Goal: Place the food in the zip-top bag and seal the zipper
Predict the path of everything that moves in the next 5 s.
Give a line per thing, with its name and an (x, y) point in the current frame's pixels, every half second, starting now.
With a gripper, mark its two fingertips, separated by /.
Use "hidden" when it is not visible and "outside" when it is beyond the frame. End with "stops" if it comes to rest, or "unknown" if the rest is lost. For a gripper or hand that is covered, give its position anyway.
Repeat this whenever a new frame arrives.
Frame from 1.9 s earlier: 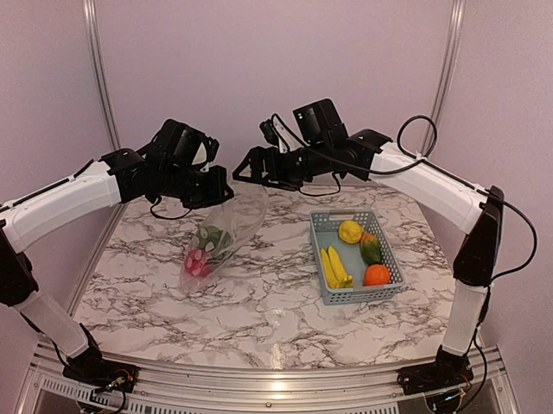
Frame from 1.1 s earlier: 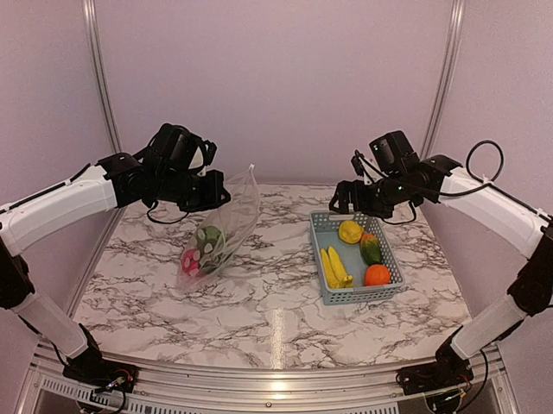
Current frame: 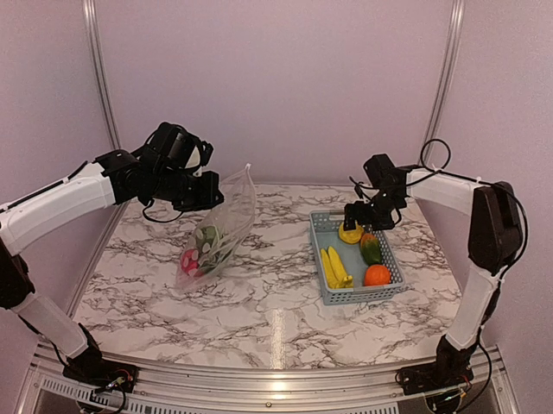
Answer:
yellow lemon: (350, 232) (350, 232) (350, 232) (351, 233) (344, 229) (309, 193) (259, 177) (243, 193) (244, 225) (235, 233) (235, 242)
green leafy vegetable: (211, 245) (212, 247) (212, 247) (212, 247) (212, 248) (213, 248) (213, 248) (214, 248) (214, 248) (214, 253) (218, 262)
robot's left gripper: (221, 200)/(221, 199) (213, 210)/(213, 210) (212, 209)/(212, 209) (213, 210)/(213, 210) (217, 213)/(218, 213) (220, 215)/(220, 215) (225, 208)/(225, 208) (226, 205)/(226, 205) (225, 204)/(225, 204) (223, 201)/(223, 201) (215, 194)/(216, 194)
robot's right gripper: (345, 228)/(372, 229) (341, 232)/(367, 231) (336, 225)/(361, 224) (341, 229)/(360, 227) (336, 225)/(353, 223) (299, 183)/(316, 182) (249, 168)/(264, 169) (233, 182)/(248, 181) (230, 198)/(257, 194) (267, 166)/(298, 165) (343, 212)/(371, 212)

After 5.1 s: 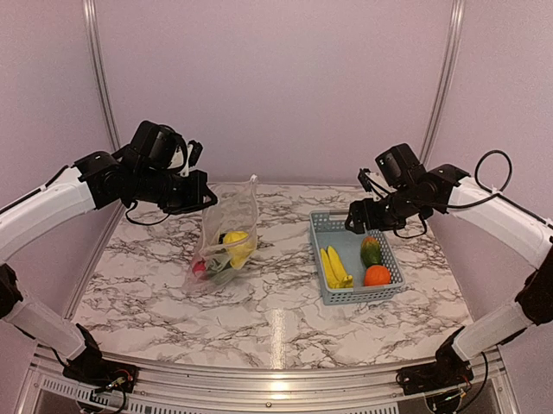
clear zip-top bag: (225, 237) (228, 238) (229, 239) (229, 239) (230, 240) (232, 240) (235, 241) (238, 241) (241, 239) (245, 234) (251, 232)
yellow lemon: (237, 244) (238, 246) (240, 246) (240, 247) (241, 248) (243, 249) (245, 250) (246, 251) (249, 248) (254, 246) (260, 243)
yellow banana bunch: (334, 268) (334, 268) (334, 268) (333, 267) (333, 267) (337, 234) (330, 198) (298, 172) (277, 190) (276, 219) (282, 219)
red fruit: (203, 267) (204, 267) (204, 267) (203, 266) (203, 265) (204, 265) (204, 265) (204, 265) (205, 264) (210, 259) (219, 248)
green leafy vegetable: (219, 265) (220, 266) (221, 266) (221, 266) (221, 266) (223, 267) (224, 267) (226, 266) (228, 264) (232, 260) (236, 258)
robot's left gripper: (215, 201)/(215, 200) (219, 202)/(219, 202) (220, 207)/(221, 207) (221, 210)/(221, 210) (222, 208)/(222, 208) (226, 207)/(226, 207) (235, 202)/(236, 202) (242, 204)/(242, 204) (248, 192)/(248, 191) (251, 192)/(251, 192) (258, 199)/(259, 199)
robot's right gripper: (347, 226)/(373, 224) (351, 252)/(373, 249) (339, 267)/(359, 265) (337, 284)/(355, 279) (340, 281)/(350, 278) (356, 247)/(363, 245) (346, 206)/(352, 206) (317, 189)/(321, 190) (303, 204)/(307, 207) (302, 231)/(305, 237) (302, 216)/(305, 226)

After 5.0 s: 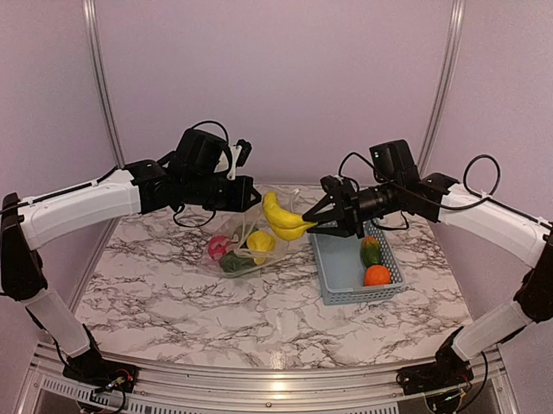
clear zip-top bag: (251, 232) (251, 235) (251, 236) (252, 239) (256, 224) (255, 209) (237, 224) (213, 248) (227, 241) stops
yellow lemon: (260, 243) (261, 247) (261, 247) (262, 248) (273, 235) (281, 224) (257, 238) (221, 254) (238, 250) stops
yellow banana bunch: (283, 218) (264, 240) (263, 240) (264, 243) (267, 227) (262, 219) (236, 235) (200, 254) (219, 257) (225, 258) (224, 258)
red fruit: (219, 248) (219, 248) (219, 248) (220, 249) (231, 248) (238, 246) (213, 248) (175, 254) (193, 265) stops
green leafy vegetable: (236, 258) (236, 260) (236, 261) (236, 261) (252, 256) (261, 251) (232, 259) (192, 266) (214, 272) stops
robot's left gripper: (259, 199)/(259, 199) (257, 196)/(257, 196) (254, 196)/(254, 196) (248, 205)/(255, 204) (247, 224)/(247, 224) (235, 194)/(235, 194) (211, 175)/(211, 175) (212, 220)/(213, 220) (205, 228)/(210, 229) (214, 209)/(223, 211) (230, 200)/(230, 200)
robot's right gripper: (304, 218)/(307, 227) (287, 190)/(296, 212) (287, 224)/(302, 231) (289, 239)/(290, 239) (284, 218)/(284, 218) (270, 180)/(270, 180) (256, 164)/(278, 176) (305, 176)/(337, 181) (340, 204)/(366, 204) (317, 213)/(336, 213) (326, 209)/(345, 207)

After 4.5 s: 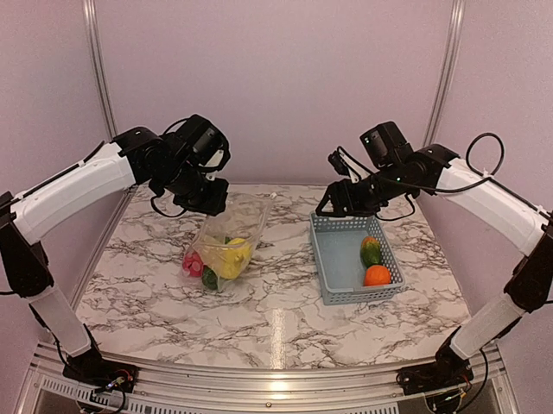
clear zip-top bag: (228, 239) (229, 239) (230, 238) (231, 238) (234, 239) (237, 241) stops
yellow lemon: (239, 250) (239, 250) (240, 250) (240, 250) (242, 252) (247, 254) stops
green and orange mango: (371, 252) (371, 252) (371, 252) (371, 252) (370, 252) (359, 251) (341, 250) (341, 249) (341, 250) (336, 221) (322, 177)
red fruit: (194, 264) (194, 264) (194, 264) (194, 264) (197, 265) (203, 267) stops
green leafy vegetable: (214, 272) (215, 272) (215, 272) (215, 272) (218, 273) (223, 276) stops
robot's left gripper: (216, 208)/(224, 209) (230, 201)/(230, 201) (236, 206)/(237, 206) (237, 201)/(237, 201) (232, 202)/(233, 202) (235, 202)/(236, 202) (237, 202)/(237, 202) (239, 206)/(239, 206) stops
robot's right gripper: (316, 213)/(336, 213) (328, 209)/(347, 207) (353, 236)/(373, 235) (363, 245)/(382, 243) (362, 245)/(381, 242) (353, 256)/(372, 252) (335, 242)/(358, 236) (333, 242)/(354, 238) (328, 243)/(347, 240) (333, 236)/(347, 235) (315, 161)/(328, 164)

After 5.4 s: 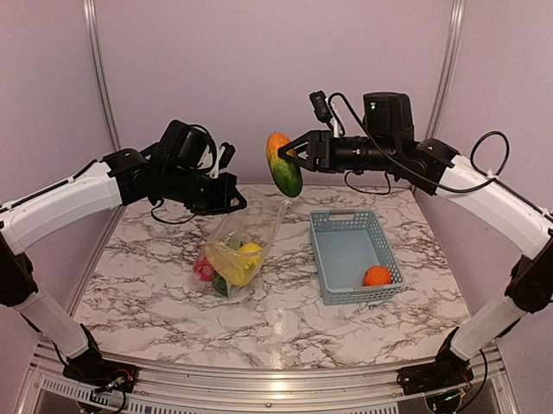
clear zip-top bag: (239, 243) (236, 243) (234, 245) (233, 248) (233, 248) (236, 249) (245, 234) (230, 245) (227, 248) stops
yellow lemon: (250, 255) (249, 254) (248, 254) (247, 255) (247, 255) (249, 253) (269, 243) (240, 250) stops
yellow banana bunch: (230, 264) (228, 264) (226, 264) (225, 263) (225, 263) (227, 262) (244, 262) (218, 266) stops
green and orange mango: (284, 165) (253, 181) (250, 211) (248, 255) (248, 255) (246, 254) (247, 240) (233, 245) (235, 250) stops
red fruit: (204, 268) (204, 268) (204, 268) (204, 267) (204, 267) (206, 268) (227, 273) (199, 275) stops
green leafy vegetable: (225, 277) (225, 277) (225, 277) (225, 278) (225, 278) (228, 277) (254, 276) (221, 283) stops
robot's left gripper: (244, 205)/(244, 205) (240, 203)/(240, 202) (236, 202)/(236, 201) (234, 203)/(235, 203) (236, 203)/(236, 203) (234, 212)/(241, 212) (220, 203)/(220, 203) (231, 210)/(232, 210) (228, 225)/(228, 225) (233, 221)/(233, 221) (229, 226)/(229, 226)
robot's right gripper: (279, 153)/(289, 155) (250, 169)/(259, 170) (243, 188)/(259, 186) (263, 196)/(276, 190) (267, 221)/(285, 220) (266, 217)/(266, 217) (258, 192)/(264, 193) (310, 166)/(339, 173) (359, 258)/(387, 255) (359, 266)/(385, 260) (362, 284)/(384, 277)

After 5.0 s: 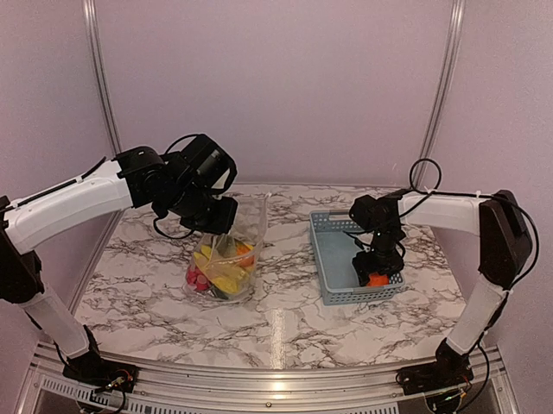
round orange: (375, 278) (355, 234) (316, 205) (272, 203) (261, 206) (253, 249) (252, 252) (254, 254) (253, 256) (252, 257) (252, 252)
robot's left gripper: (229, 226)/(229, 226) (235, 225)/(235, 225) (239, 227)/(239, 227) (238, 226)/(238, 226) (234, 222)/(234, 222) (233, 220)/(234, 220) (234, 219)/(234, 219) (237, 221)/(247, 222) (209, 251)/(227, 267) (225, 260)/(240, 278) (229, 256)/(232, 260)
robot's right gripper: (362, 284)/(384, 277) (346, 230)/(368, 227) (315, 193)/(332, 196) (263, 203)/(278, 205) (255, 206)/(269, 207) (244, 200)/(268, 202) (274, 209)/(297, 208) (266, 226)/(273, 226) (274, 222)/(275, 222) (276, 221)/(276, 221) (278, 217)/(278, 217)

